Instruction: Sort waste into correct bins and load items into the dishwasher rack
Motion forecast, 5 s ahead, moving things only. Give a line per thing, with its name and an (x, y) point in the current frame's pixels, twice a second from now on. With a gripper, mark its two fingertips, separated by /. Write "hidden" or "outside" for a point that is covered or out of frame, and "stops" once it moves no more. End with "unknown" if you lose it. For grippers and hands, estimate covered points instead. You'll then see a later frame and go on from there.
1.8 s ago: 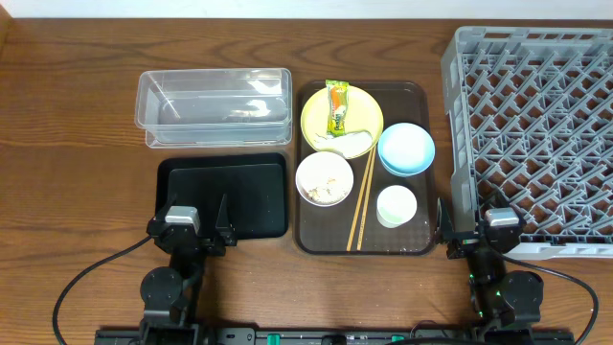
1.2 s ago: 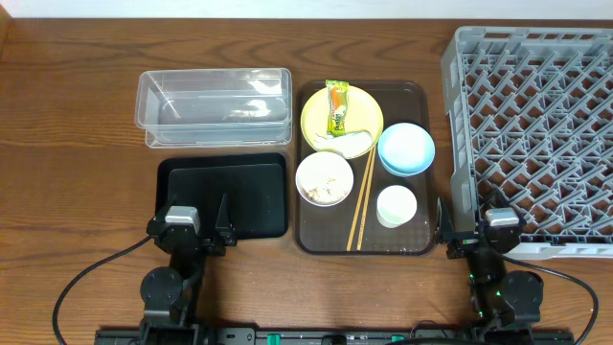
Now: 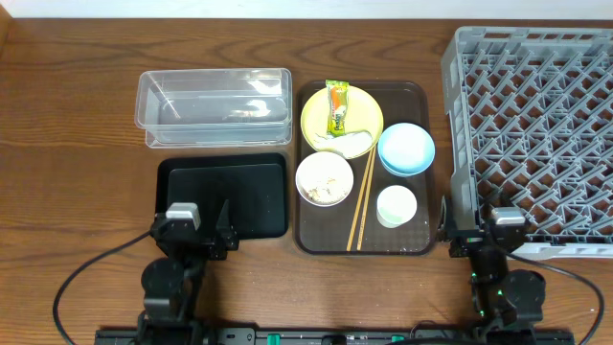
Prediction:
green and orange snack wrapper: (336, 108) (336, 108) (336, 108) hidden hidden (344, 107) (346, 100) (333, 83) (266, 74) (240, 98) (239, 107)
robot's left gripper: (181, 201)/(227, 201) (184, 179)/(231, 178) (207, 131)/(252, 132) (298, 77)/(339, 90) (323, 108)/(355, 120) (332, 120)/(344, 124) (337, 122)/(339, 123) (325, 99)/(326, 100) (237, 93)/(238, 93) (218, 103)/(238, 102) (303, 105)/(325, 115)
robot's right gripper: (446, 197)/(499, 193) (455, 170)/(509, 170) (451, 160)/(504, 160) stops

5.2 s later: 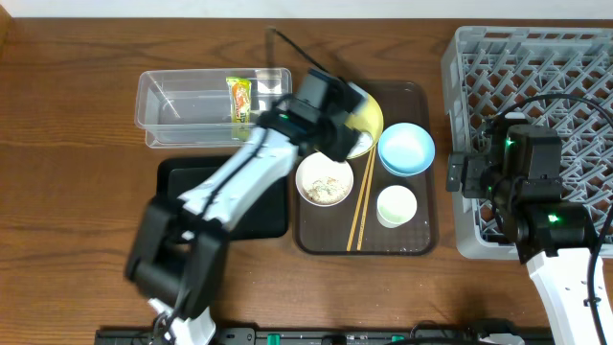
crumpled white napkin: (344, 144) (351, 137) (351, 104) (351, 109) (337, 103) (269, 67) (215, 102) (217, 109) stops
yellow plate: (342, 121) (338, 117) (328, 105) (329, 111) (334, 118) (336, 123) stops
white bowl: (324, 178) (321, 187) (318, 188) (318, 188) (318, 188) (318, 188) (318, 188) (318, 188) (318, 188) (318, 188) (304, 184)
rice leftovers: (325, 189) (320, 194) (315, 197) (315, 197) (315, 197) (315, 197) (315, 197) (315, 197) (315, 197) (315, 197) (300, 194)
robot's left gripper: (336, 125)/(358, 142) (346, 143)/(356, 152) (348, 121)/(351, 123) (346, 131)/(351, 134) (345, 137)/(346, 137) (273, 79)/(274, 80) (205, 93)/(221, 84) (256, 122)/(278, 119) (333, 178)/(353, 181) (346, 196)/(350, 197) (339, 192)/(340, 192)

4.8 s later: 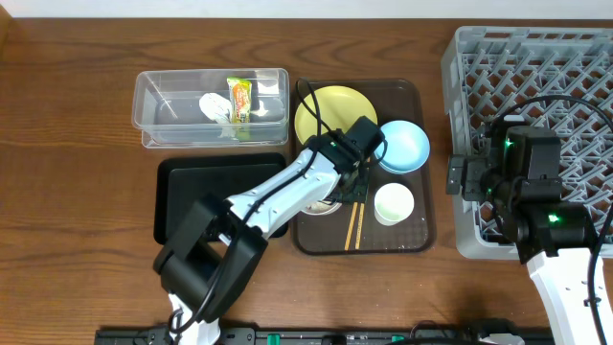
white bowl: (318, 188) (283, 179) (256, 177) (249, 184) (252, 188) (253, 187) (252, 179) (251, 171) hidden hidden (326, 183)
rice leftovers: (315, 197) (278, 189) (244, 193) (229, 208) (233, 210) (233, 209) (234, 207) (234, 206) stops
robot's left gripper: (346, 193)/(348, 193) (313, 171)/(314, 171) (267, 171)/(268, 171) (254, 165)/(254, 164) (254, 163)/(254, 162) (254, 163)/(254, 162) (252, 157)/(252, 156) (250, 148)/(250, 147) (286, 152)/(287, 152) (346, 177)/(347, 177) (347, 187)/(362, 195)

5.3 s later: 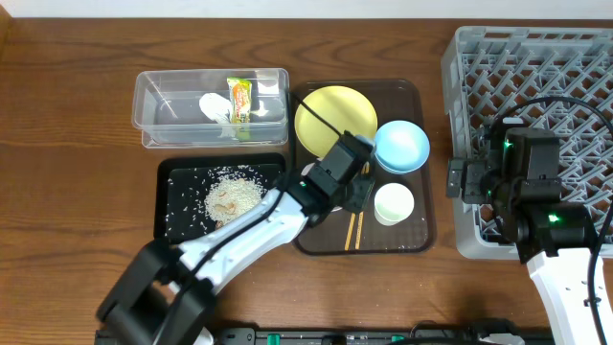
white cup: (394, 204) (390, 206) (386, 204) (384, 199) (386, 198) (389, 196) (395, 200) (403, 207) (406, 212) (408, 216) (409, 217)
robot's left gripper: (350, 174)/(371, 184) (367, 183)/(387, 194) (373, 195)/(380, 198) (341, 149)/(347, 150) (371, 186)/(380, 191) (366, 194)/(374, 198) (363, 188)/(381, 198) (374, 192)/(394, 202) (382, 204)/(402, 207) (391, 227)/(411, 223) (402, 220)/(421, 216)

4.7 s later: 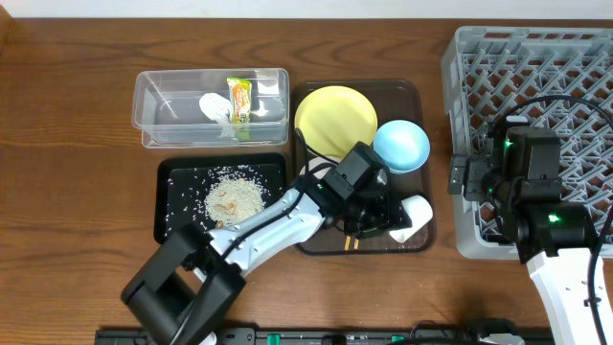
white cup: (409, 218) (409, 215) (405, 225) (399, 224) (365, 176) (355, 144) (358, 143) (366, 155) (371, 158) (372, 157) (378, 152)
robot's left gripper: (391, 230)/(412, 225) (401, 212)/(416, 210) (400, 212)/(411, 212) (412, 218)/(413, 218) (379, 178)/(380, 178) (351, 123)/(351, 123) (360, 141)/(360, 141) (374, 157)/(374, 157) stops
robot's right gripper: (455, 161)/(509, 163) (455, 162)/(509, 164) (455, 163)/(509, 164) (455, 163)/(509, 165) (451, 152)/(504, 153) (390, 171)/(410, 154) (375, 171)/(384, 142) (370, 176)/(375, 145) (370, 177)/(373, 149) stops

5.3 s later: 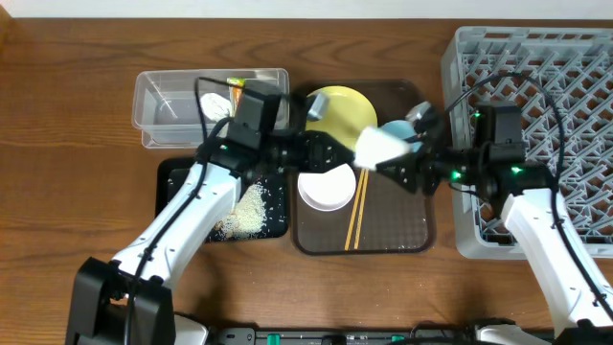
white cup: (381, 149) (462, 149) (526, 173) (529, 190) (523, 192) (517, 194) stops
light blue bowl: (401, 147) (401, 147) (401, 147) (401, 147) (401, 147) (401, 147) (402, 146) (413, 128) (462, 50) (492, 18) hidden
robot's left gripper: (349, 154)/(355, 155) (263, 149)/(276, 148) (242, 146)/(257, 145) (241, 146)/(257, 145) (238, 151)/(258, 150) (224, 161)/(245, 158) (211, 166)/(235, 162) stops
robot's right gripper: (378, 166)/(391, 150) (455, 148)/(482, 144) (526, 184)/(555, 196) (513, 185)/(541, 199) (511, 170)/(542, 186) (431, 123)/(462, 122) (422, 146)/(436, 146) (430, 142)/(430, 142) (506, 33)/(506, 33) (549, 11)/(549, 11) (542, 42)/(542, 42)

